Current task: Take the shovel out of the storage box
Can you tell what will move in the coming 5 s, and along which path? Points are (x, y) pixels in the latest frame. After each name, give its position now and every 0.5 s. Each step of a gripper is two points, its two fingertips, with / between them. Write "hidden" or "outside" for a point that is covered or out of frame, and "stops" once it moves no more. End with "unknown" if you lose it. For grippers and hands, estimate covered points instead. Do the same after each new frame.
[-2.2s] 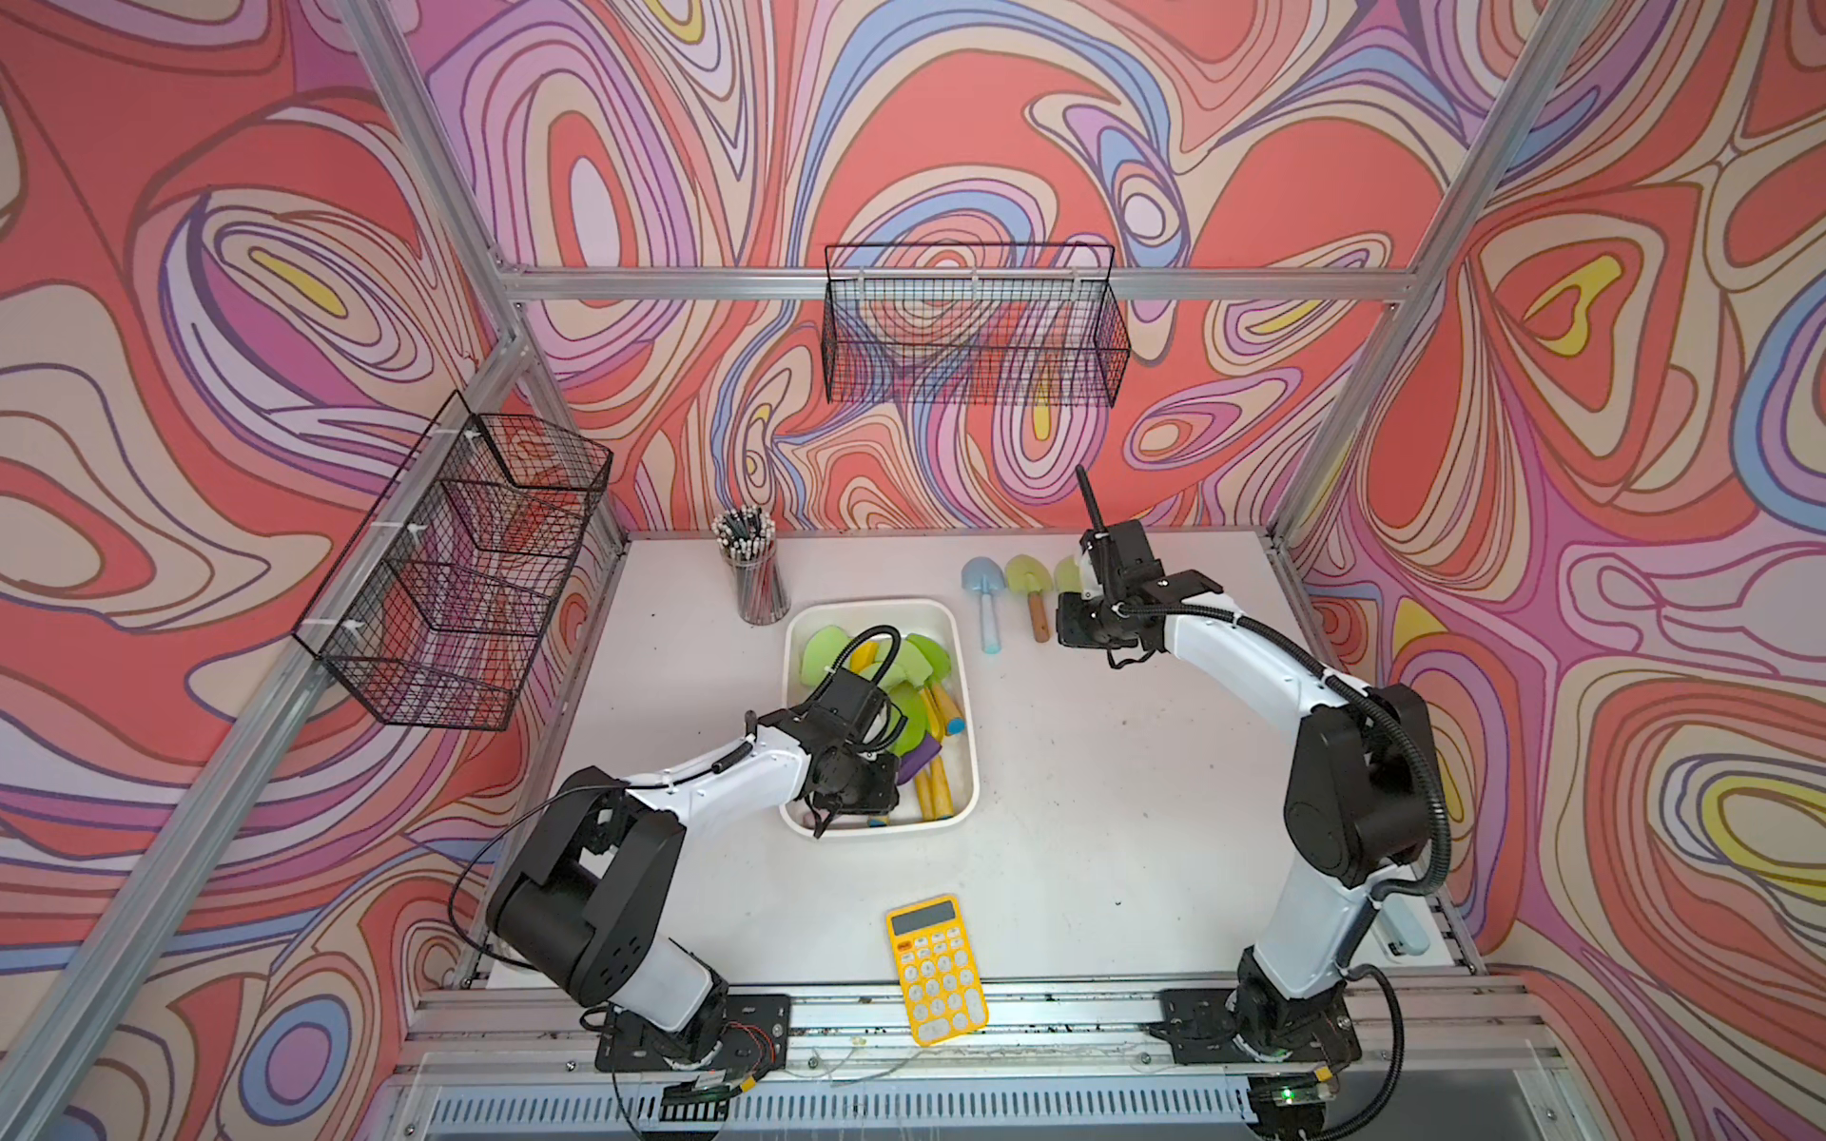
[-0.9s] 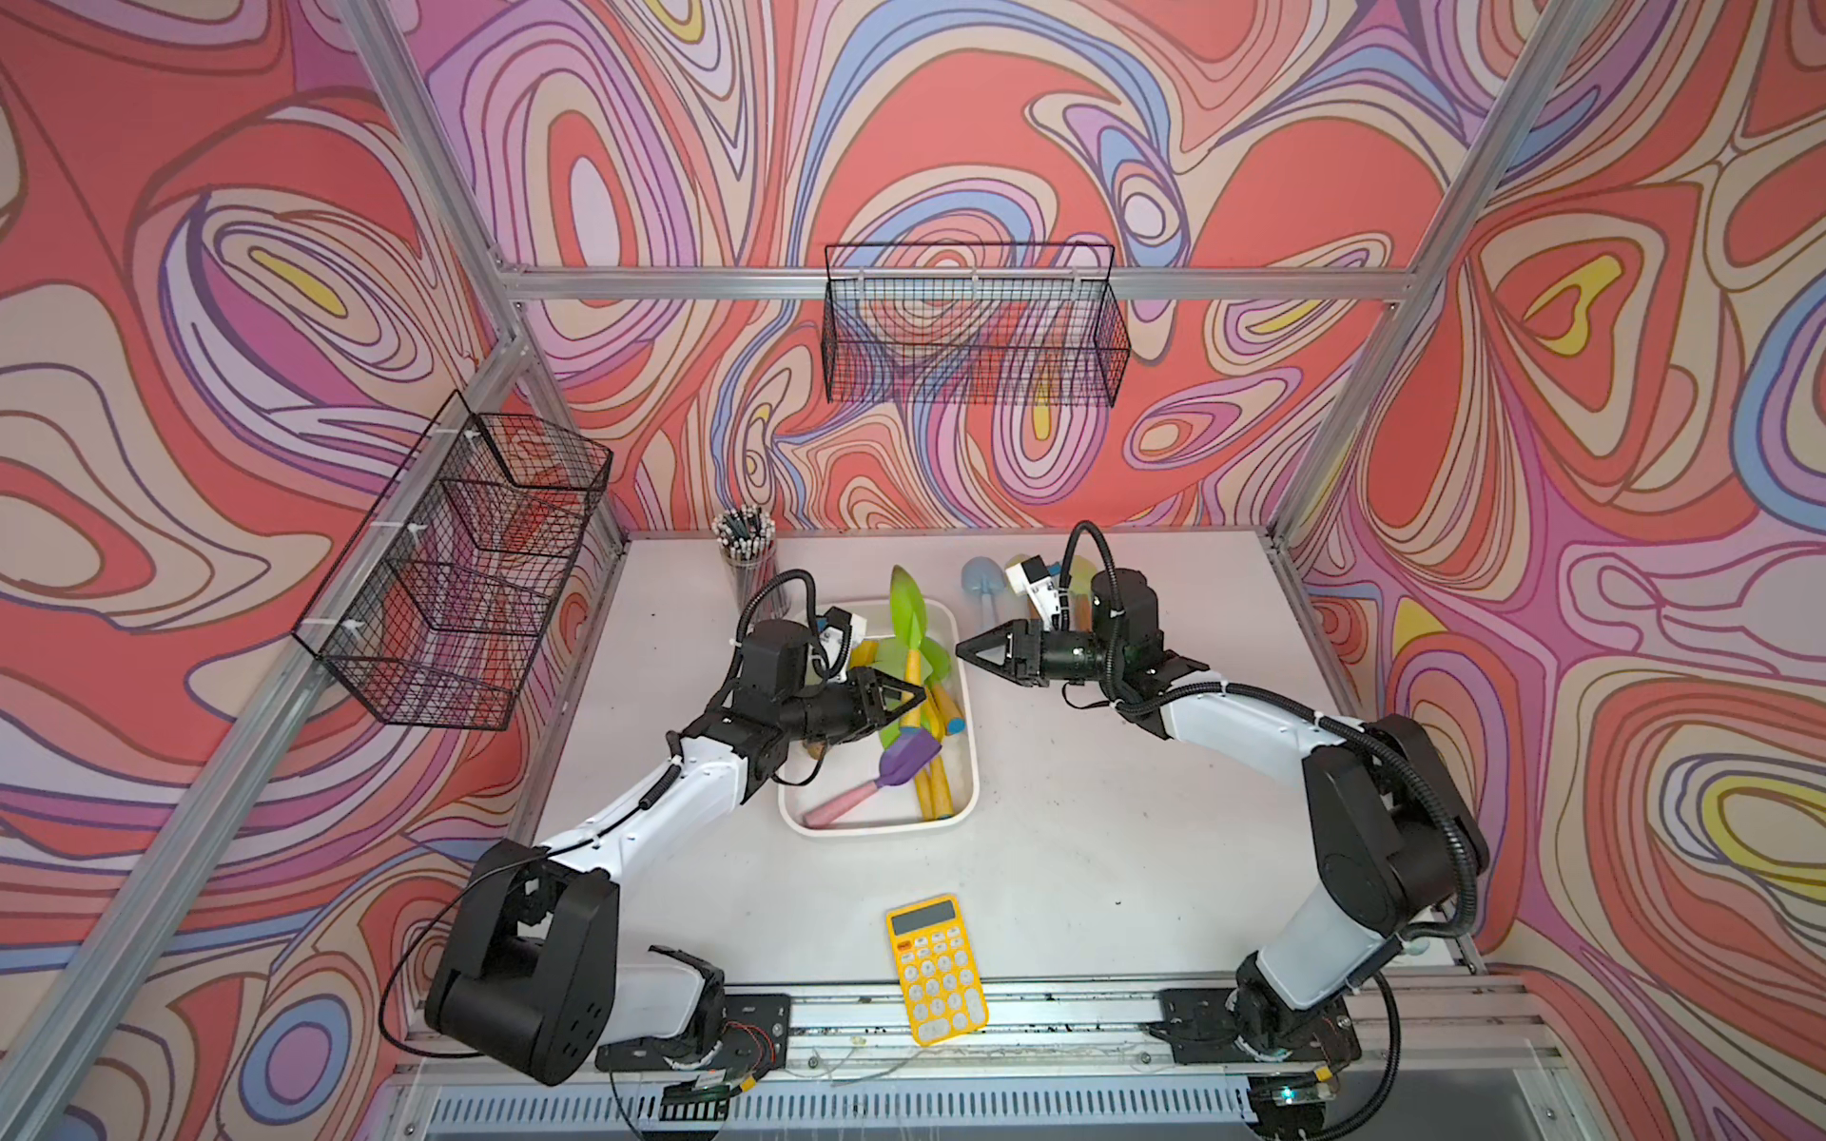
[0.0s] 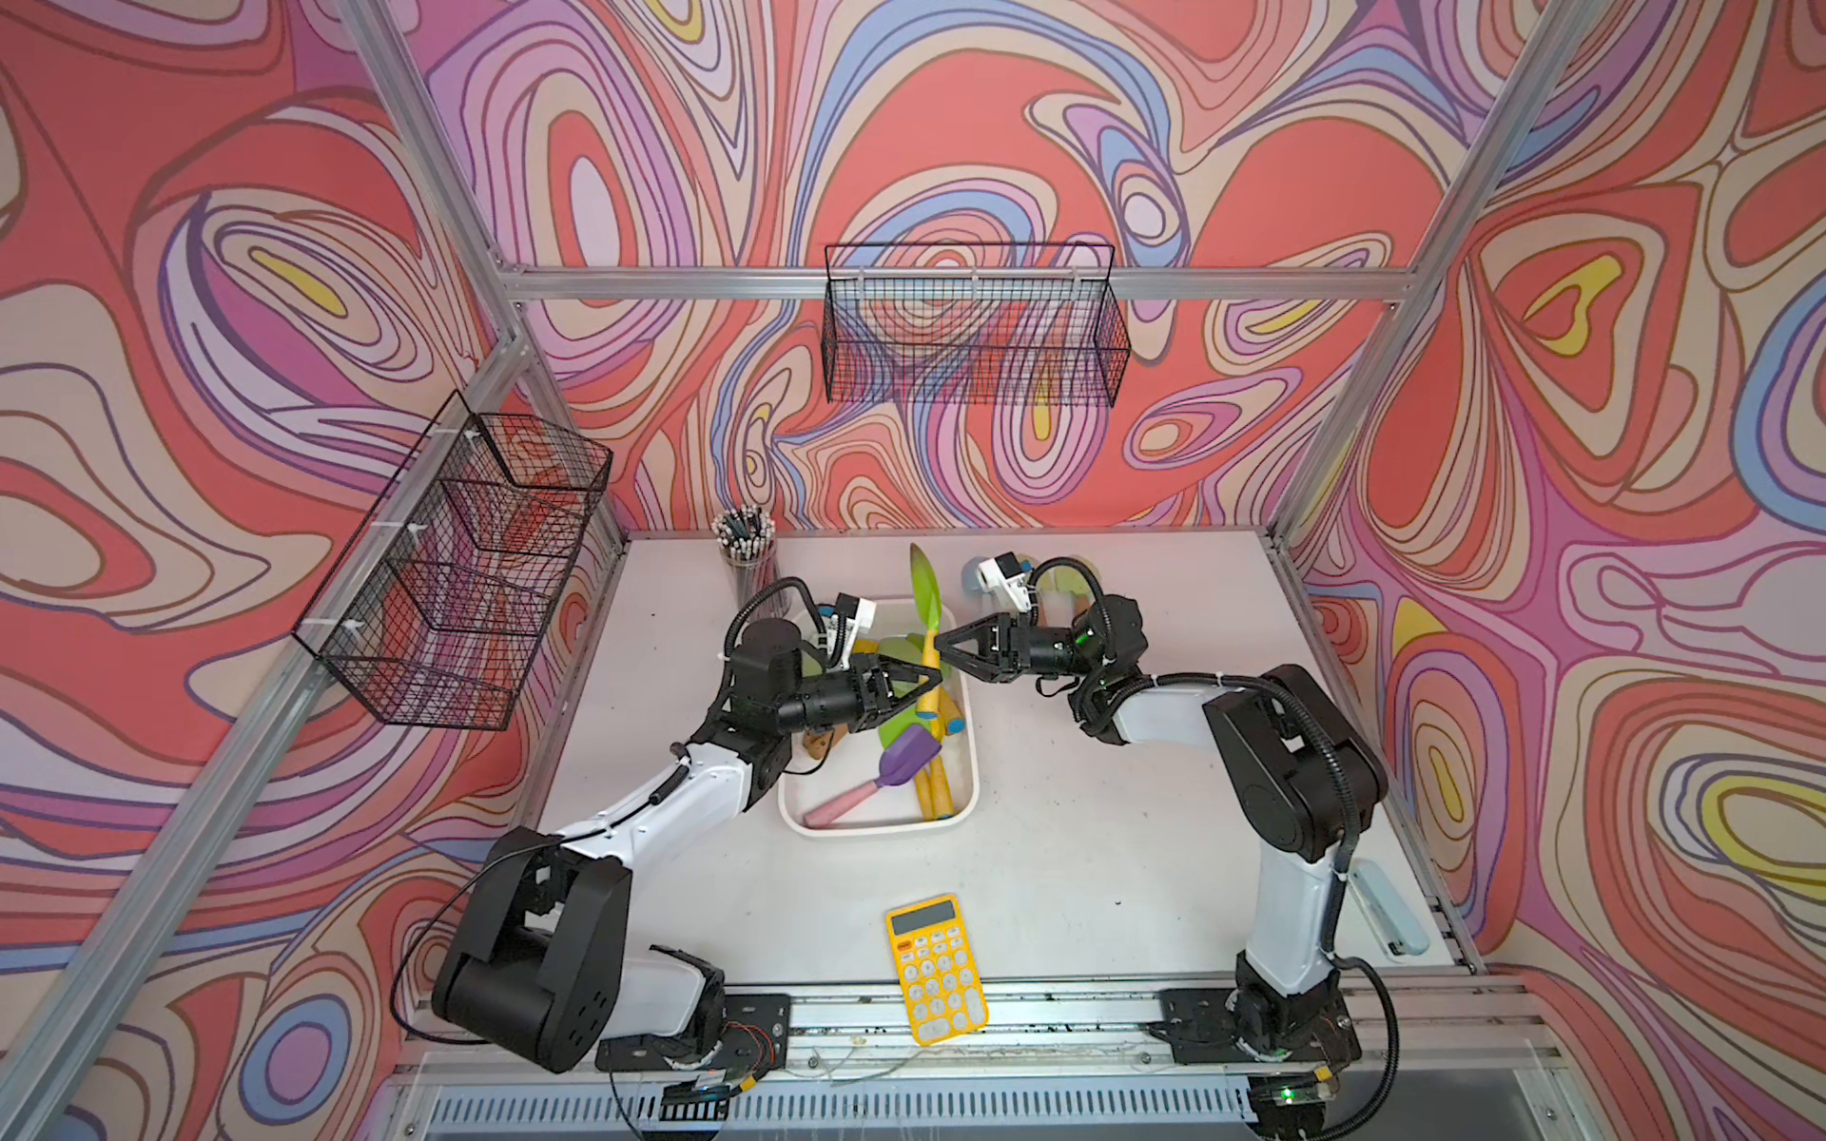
green shovel with yellow handle: (927, 619) (930, 616) (933, 616) (950, 608) (1014, 605) (1079, 601) (1129, 597) stops
robot's left gripper: (934, 685)/(939, 680) (938, 682)/(942, 678) (936, 688)/(945, 679) (885, 694)/(910, 687) (858, 741)/(891, 739) (837, 782)/(871, 779) (831, 792)/(866, 788) (829, 791)/(863, 788) (827, 798)/(862, 794) (844, 799)/(879, 799) (849, 789)/(893, 794)
robot's right gripper: (935, 642)/(931, 649) (928, 636)/(924, 641) (924, 636)/(922, 639) (937, 610)/(939, 612) (999, 620)/(1007, 620) (1104, 622)/(1112, 622) (1127, 592)/(1135, 592) (1126, 593)/(1135, 594) (1117, 594)/(1134, 595) (1130, 566)/(1152, 570) (1102, 565)/(1125, 569)

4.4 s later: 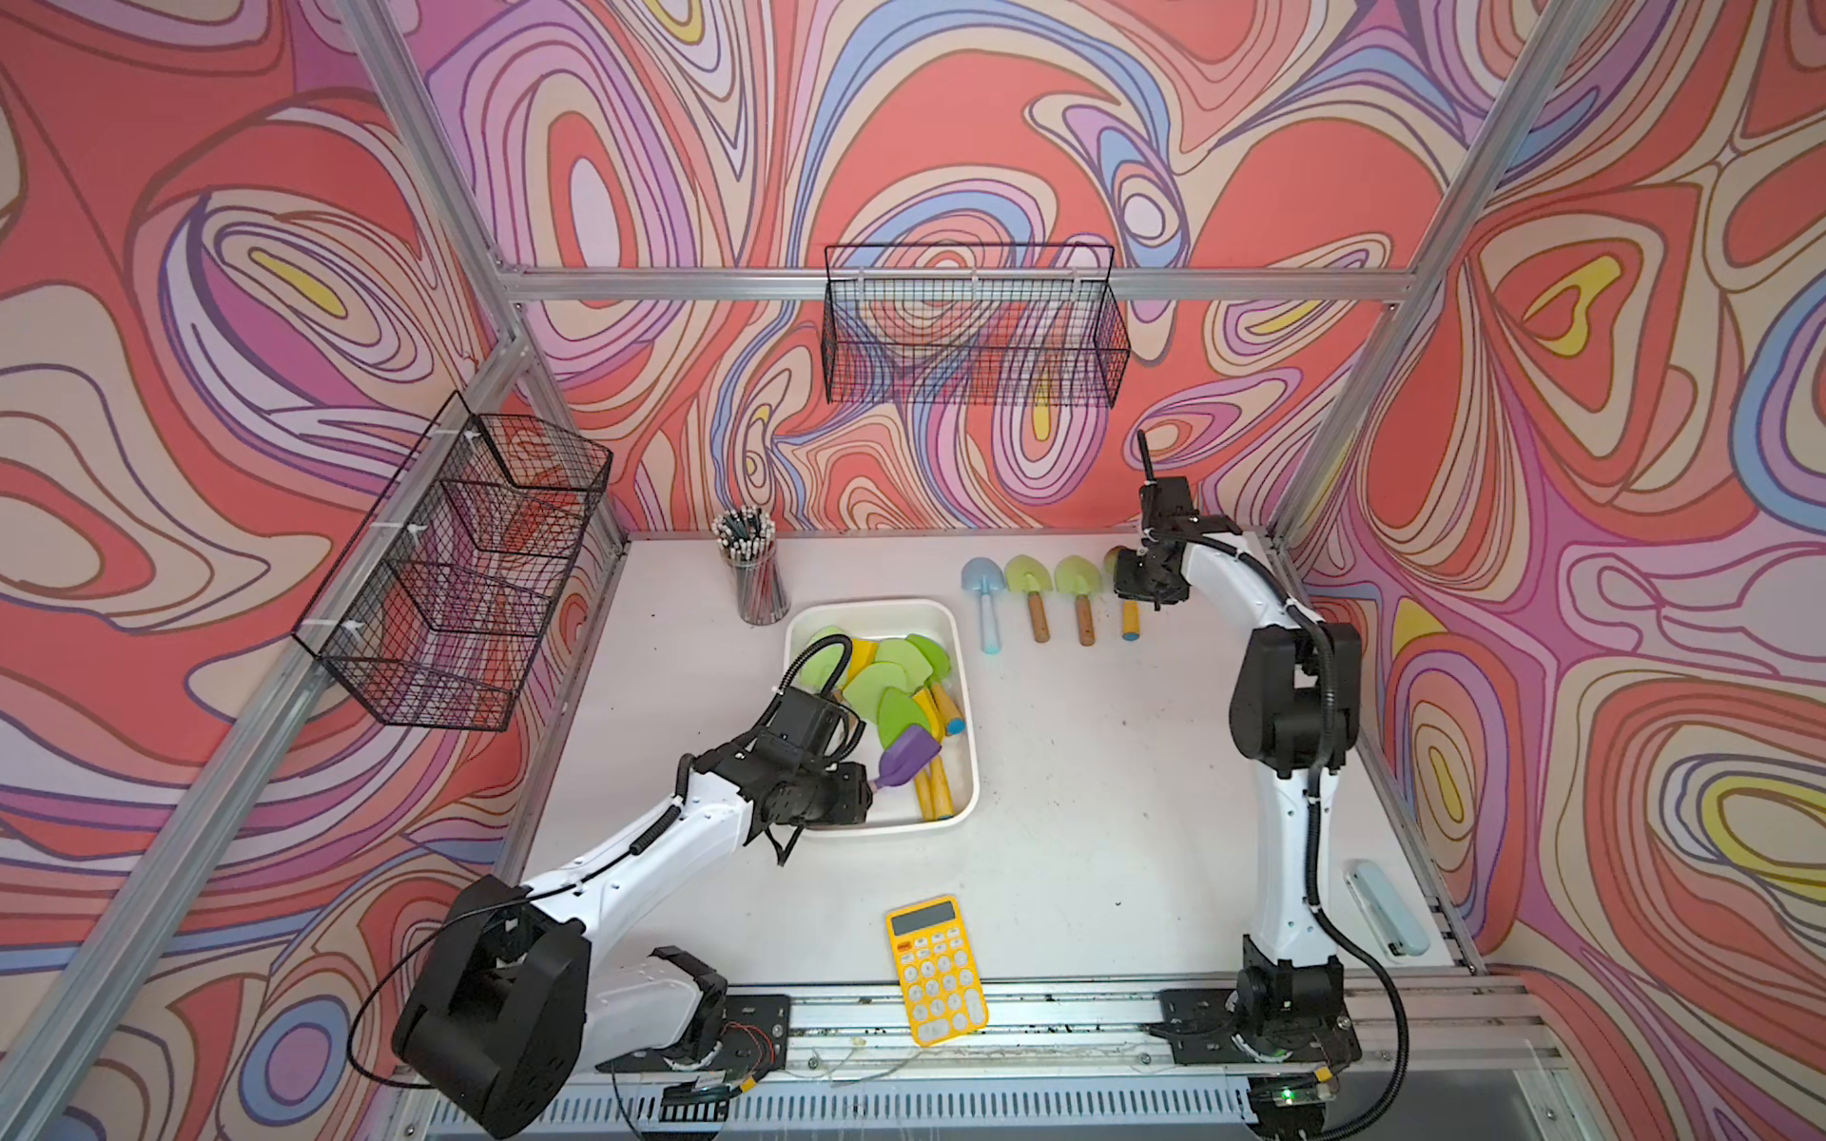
purple shovel with pink handle: (882, 776) (882, 776) (882, 776) (880, 769) (872, 764) (870, 764) (870, 764) (880, 717) (909, 663) (935, 638) (943, 633)
robot's left gripper: (835, 801)/(870, 799) (850, 786)/(894, 790) (845, 798)/(887, 805) (873, 777)/(882, 778) (860, 775)/(880, 777) (845, 804)/(874, 808) (858, 804)/(865, 805) (861, 763)/(875, 763) (921, 707)/(931, 705) (947, 685)/(953, 682) (959, 673)/(964, 669)
robot's right gripper: (1125, 589)/(1147, 592) (1107, 556)/(1129, 561) (1092, 566)/(1115, 570) (1073, 582)/(1095, 584) (1070, 593)/(1093, 595) (1068, 596)/(1091, 598) (1069, 597)/(1089, 598) (1062, 604)/(1082, 606) (1000, 622)/(1014, 628) (988, 624)/(991, 628) (959, 641)/(959, 644)

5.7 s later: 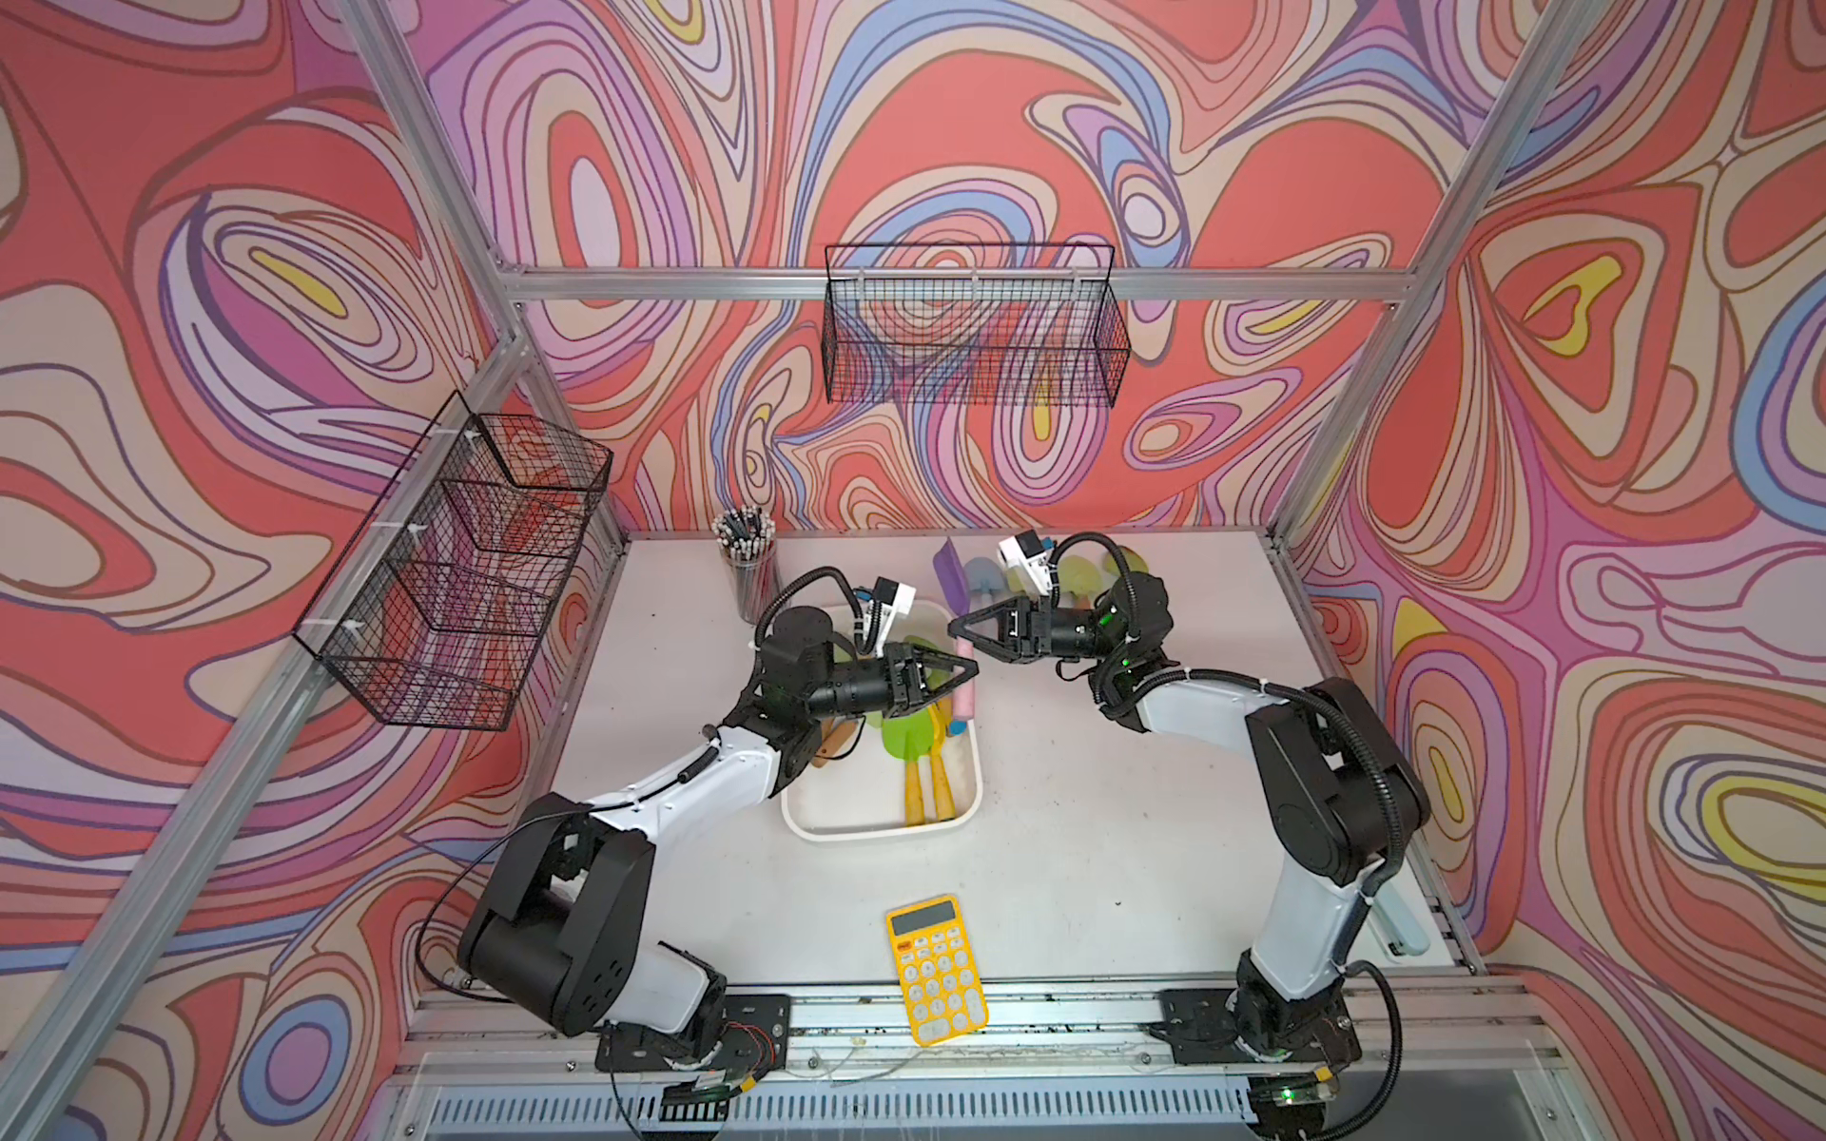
purple shovel with pink handle: (956, 625) (969, 611) (1013, 602) (1081, 602) (1153, 602) (1172, 597) (1176, 594) (1178, 593) (1178, 593) (1178, 593) hidden
robot's left gripper: (972, 676)/(976, 672) (926, 675)/(945, 665) (867, 707)/(899, 700) (871, 727)/(905, 723) (872, 743)/(907, 741) (868, 746)/(903, 744) (862, 752)/(897, 750) (861, 755)/(899, 753) (877, 784)/(914, 784) stops
robot's right gripper: (952, 627)/(950, 630) (957, 621)/(956, 623) (997, 595)/(1002, 597) (1077, 601)/(1086, 602) (1156, 606)/(1165, 608) (1172, 593)/(1181, 594) (1177, 594)/(1186, 595) (1168, 592)/(1189, 595) (1186, 559)/(1211, 566) (1118, 573)/(1142, 579) (1091, 589)/(1116, 594)

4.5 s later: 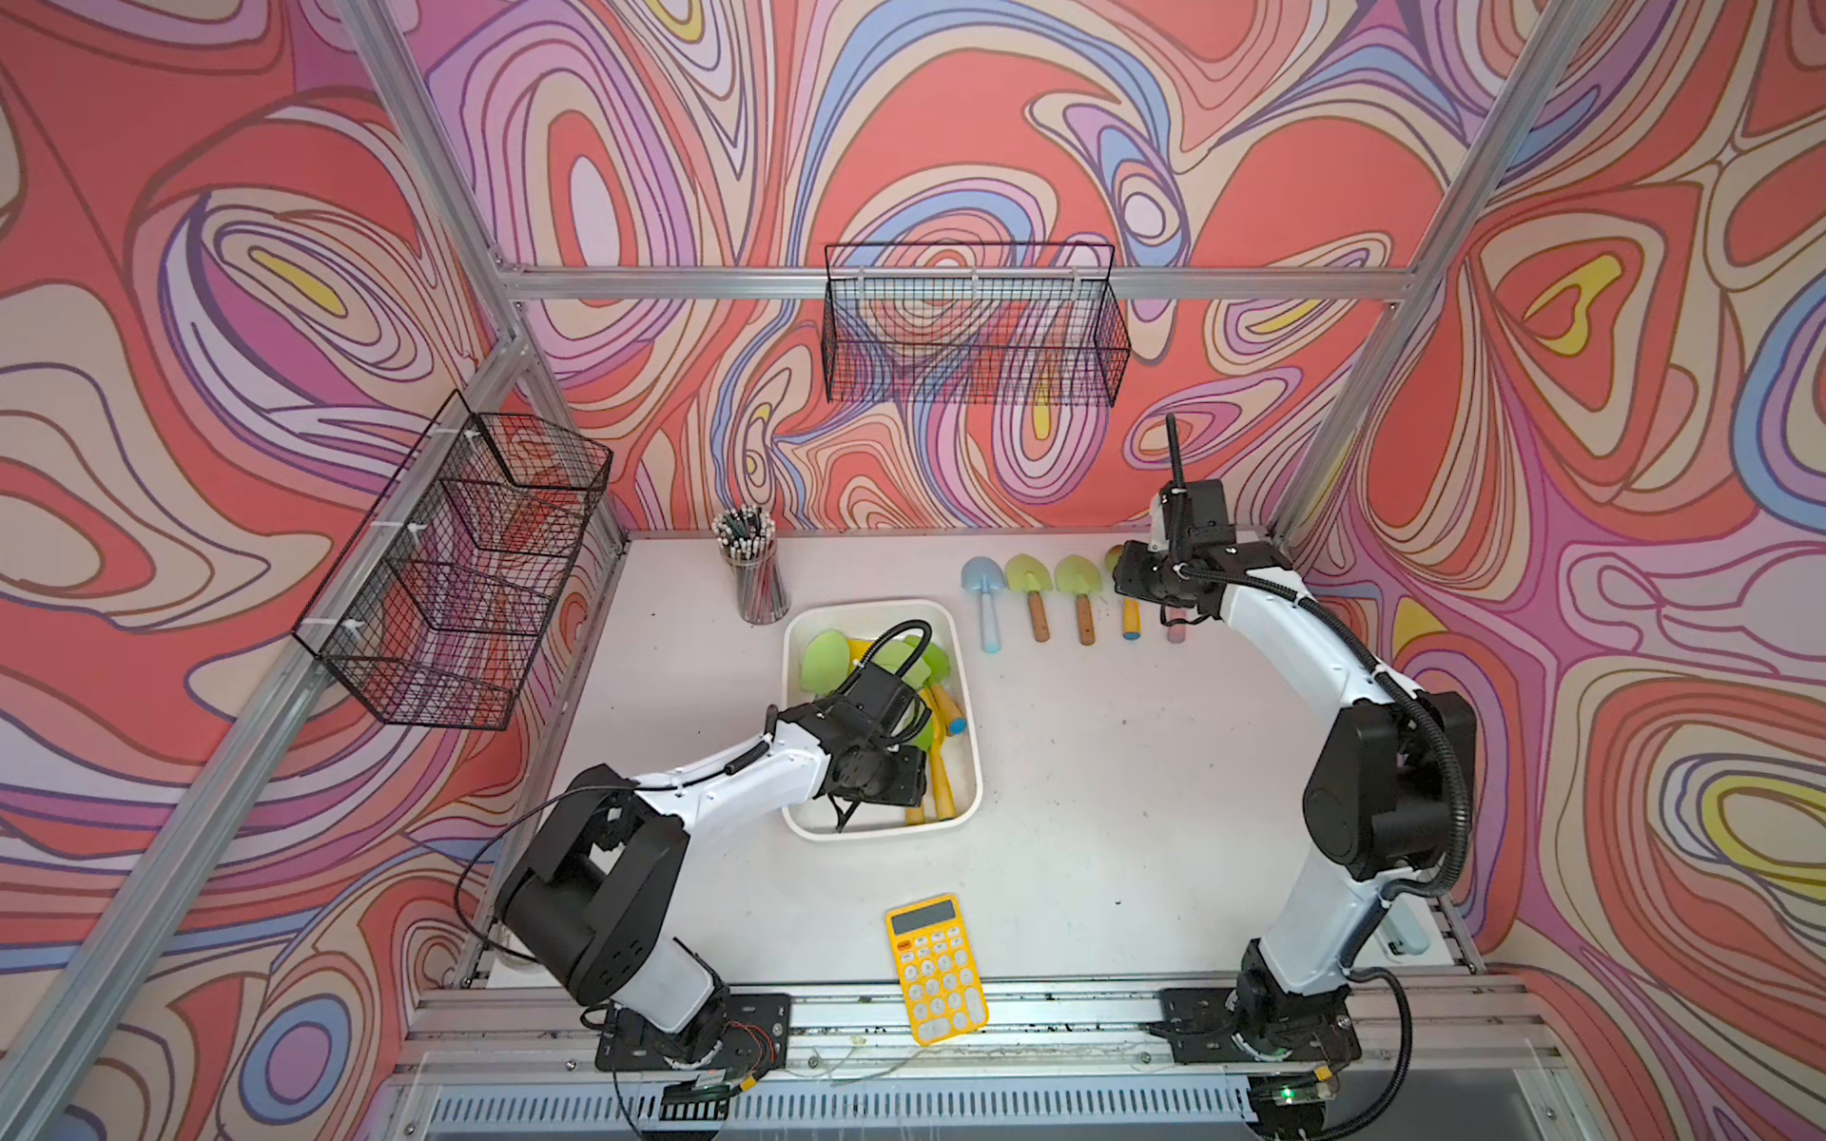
green shovel with yellow handle: (910, 753) (902, 755) (897, 756) (896, 756) (887, 742) (887, 701) (910, 645) (930, 628) (933, 628) (940, 632) (1005, 624)
robot's left gripper: (886, 786)/(924, 789) (880, 790)/(916, 796) (870, 791)/(901, 799) (881, 797)/(891, 799) (871, 780)/(884, 782) (878, 745)/(890, 743) (917, 694)/(927, 691) (941, 677)/(948, 674) (947, 679)/(953, 676) (900, 684)/(921, 676) (863, 709)/(891, 701)
robot's right gripper: (1118, 573)/(1143, 579) (1091, 589)/(1116, 594) (1083, 591)/(1107, 596) (1074, 598)/(1099, 603) (1059, 608)/(1082, 613) (996, 618)/(1014, 622) (955, 638)/(965, 644) (928, 652)/(933, 655) (927, 649)/(929, 650) (930, 652)/(932, 653) (985, 627)/(990, 630)

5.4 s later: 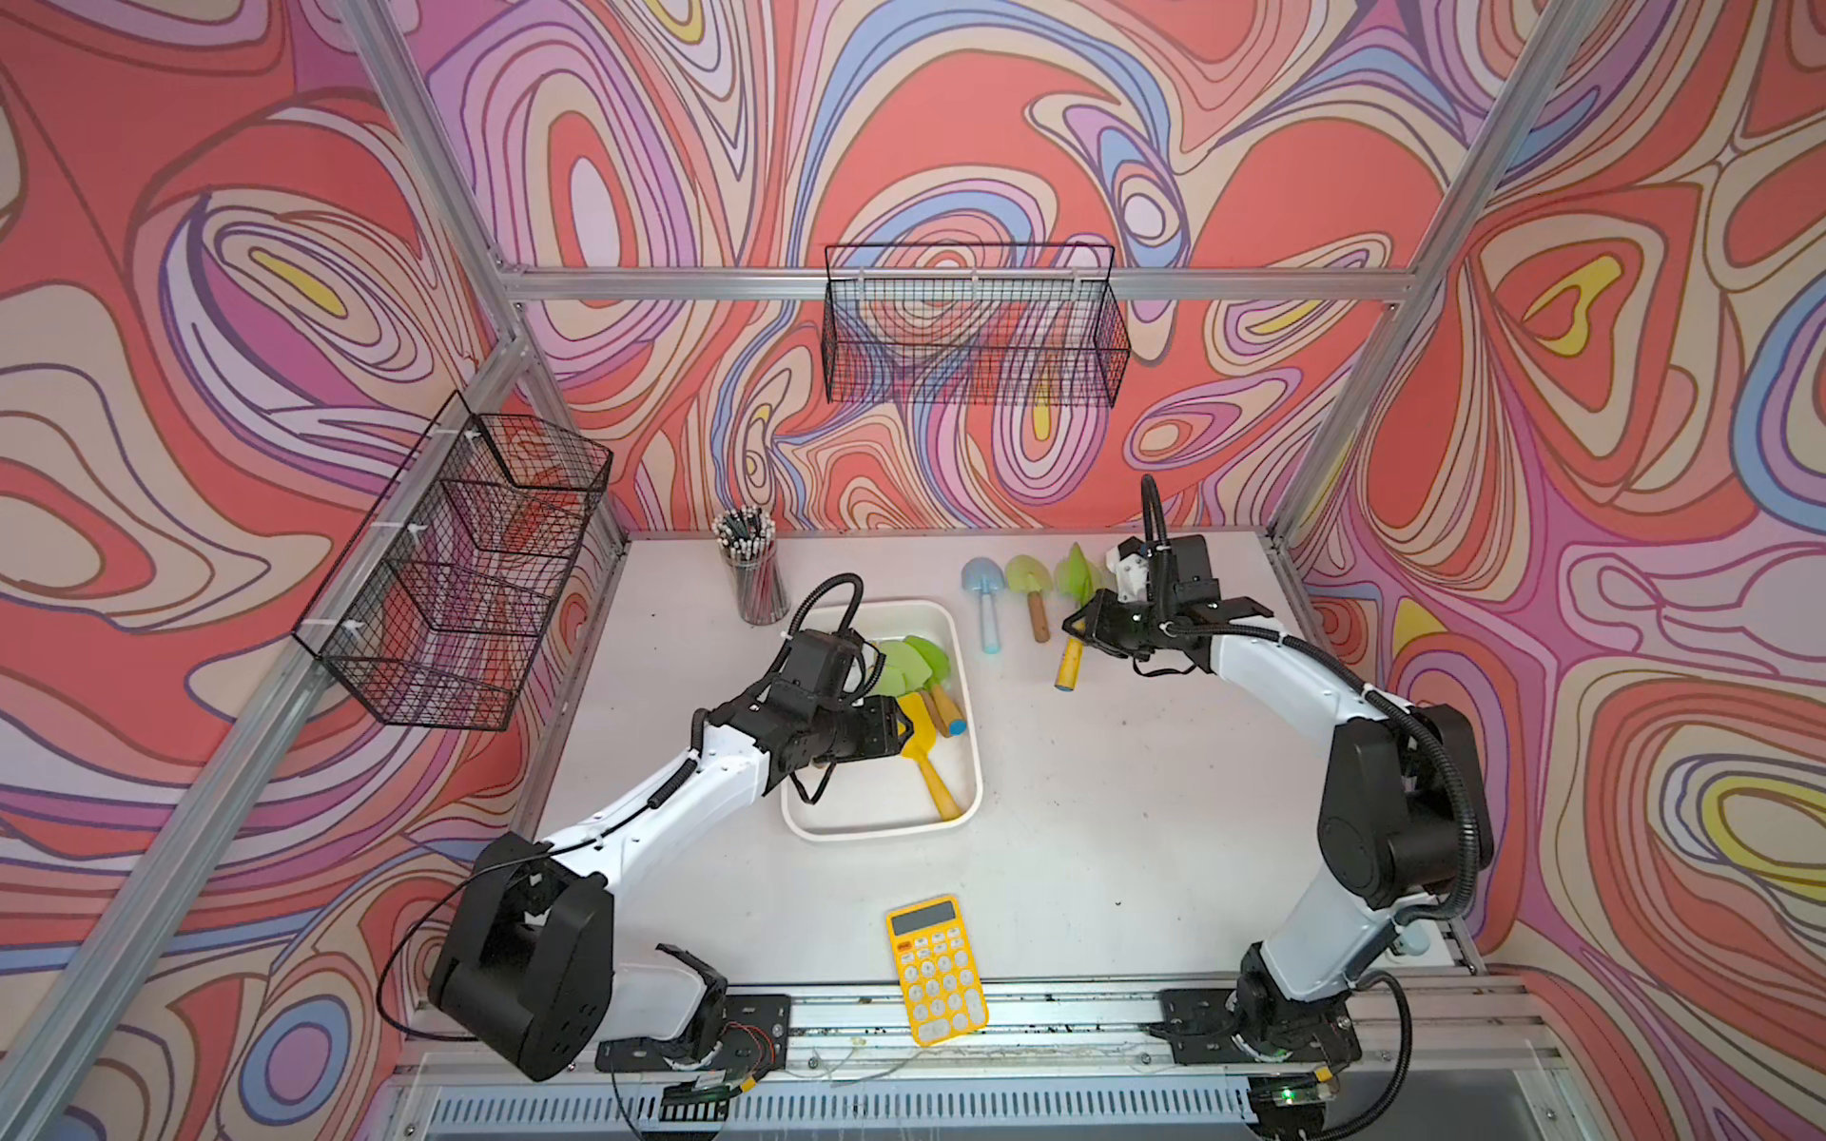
green shovel with yellow handle: (1073, 613) (1135, 607) (1178, 610) (1210, 611) (1226, 613) stops
yellow shovel: (922, 756) (922, 756) (922, 756) (908, 760) (894, 762) (890, 762) stops
robot's left gripper: (880, 734)/(911, 729) (895, 753)/(933, 750) (904, 774)/(943, 776) (886, 771)/(925, 777) (861, 772)/(900, 780) (862, 770)/(901, 777) (861, 769)/(901, 776) (861, 781)/(900, 787) (865, 796)/(900, 803) stops
robot's right gripper: (1067, 625)/(1074, 629) (1135, 616)/(1144, 620) (1175, 622)/(1184, 626) (1208, 623)/(1218, 626) (1222, 620)/(1232, 623) (1233, 618)/(1243, 620) (1230, 605)/(1244, 609) (1223, 603)/(1251, 612) (1208, 572)/(1236, 585) (1133, 583)/(1156, 591) (1101, 625)/(1122, 631)

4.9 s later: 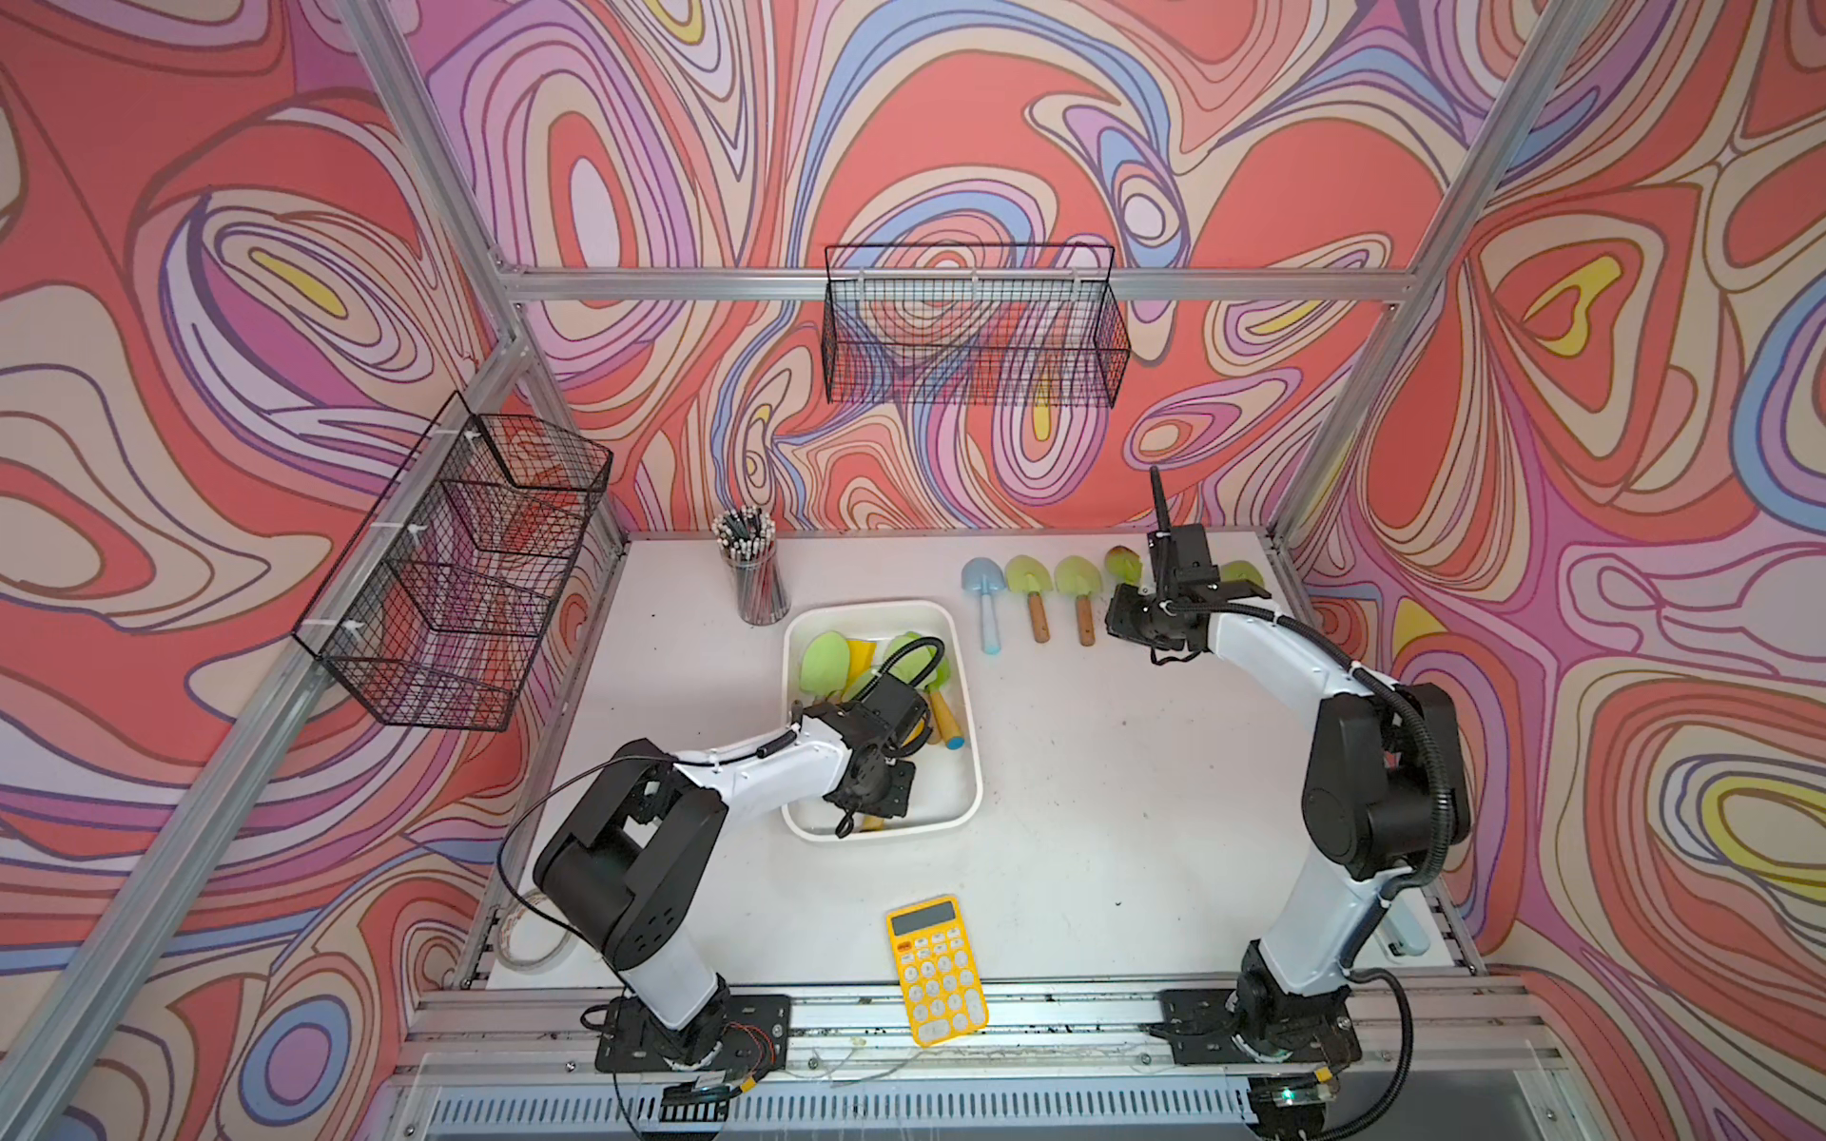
yellow shovel: (879, 764) (878, 716) (903, 671) (928, 644) (938, 634) (941, 628) (947, 631) (977, 649) (1009, 684) (1006, 714) (1001, 716)
robot's left gripper: (876, 797)/(889, 800) (873, 753)/(886, 752) (909, 710)/(920, 707) (937, 682)/(944, 678) (950, 674)/(955, 670) (955, 673)/(959, 669) (912, 678)/(930, 666) (829, 700)/(861, 693) (818, 720)/(853, 716) stops
robot's right gripper: (1107, 618)/(1129, 624) (1058, 616)/(1077, 622) (972, 634)/(987, 639) (941, 652)/(948, 654) (938, 642)/(940, 644) (936, 637)/(936, 639) (937, 648)/(938, 650) (975, 650)/(982, 651) (1007, 698)/(1016, 699) (1004, 720)/(1013, 720) (999, 718)/(1008, 718)

